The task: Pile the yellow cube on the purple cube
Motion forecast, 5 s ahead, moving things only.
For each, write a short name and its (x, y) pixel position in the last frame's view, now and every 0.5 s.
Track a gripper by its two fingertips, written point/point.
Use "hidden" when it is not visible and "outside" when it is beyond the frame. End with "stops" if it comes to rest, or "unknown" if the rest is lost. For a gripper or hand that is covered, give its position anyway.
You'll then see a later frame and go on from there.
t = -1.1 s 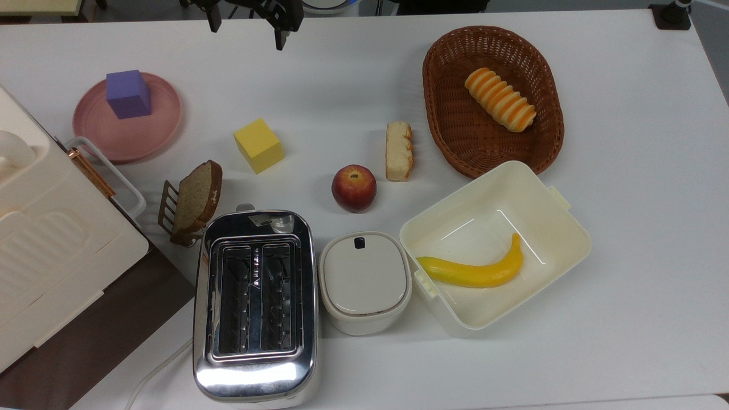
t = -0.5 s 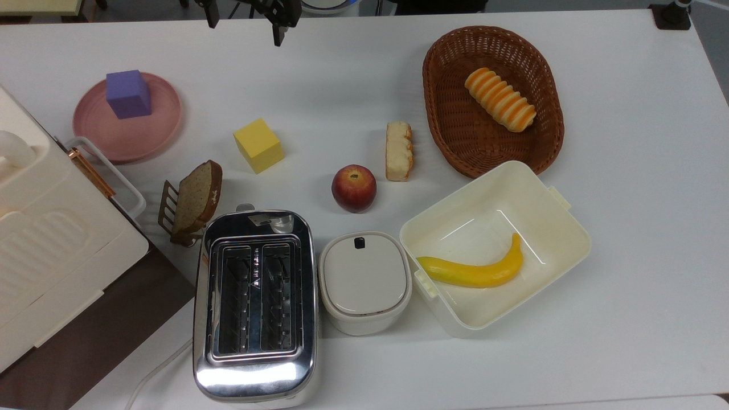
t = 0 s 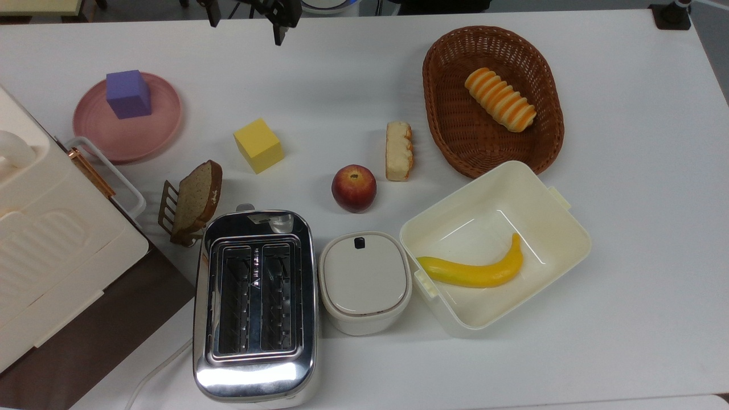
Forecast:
yellow cube: (259, 146) (259, 146) (259, 146) (259, 146) (259, 146) (259, 146) (258, 145) (257, 145) (243, 132) (194, 90) (140, 54)
gripper: (218, 23)/(277, 40) (226, 46)/(269, 74) (238, 96)/(269, 128) (240, 115)/(269, 147) (239, 117)/(268, 149) (239, 123)/(267, 155) (238, 124)/(267, 155) (240, 137)/(259, 157) (233, 135)/(251, 153) (177, 73)/(196, 92) (116, 42)/(135, 59)

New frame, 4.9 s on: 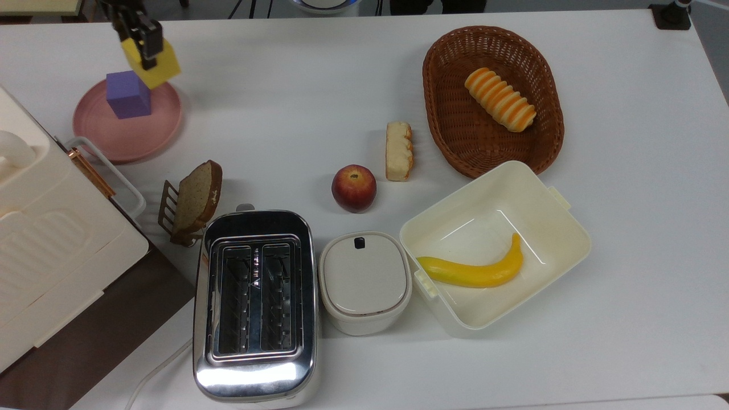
yellow cube: (150, 60) (115, 45) (102, 55) (101, 61) (105, 64) (112, 69) stops
gripper: (131, 49)/(150, 67) (90, 27)/(109, 44) (83, 48)/(101, 65) (80, 51)/(99, 68) (86, 56)/(105, 73) (90, 61)/(110, 77) (95, 64)/(118, 83) (92, 60)/(127, 87) (94, 35)/(136, 62) (183, 14)/(243, 33) (280, 36)/(341, 48)

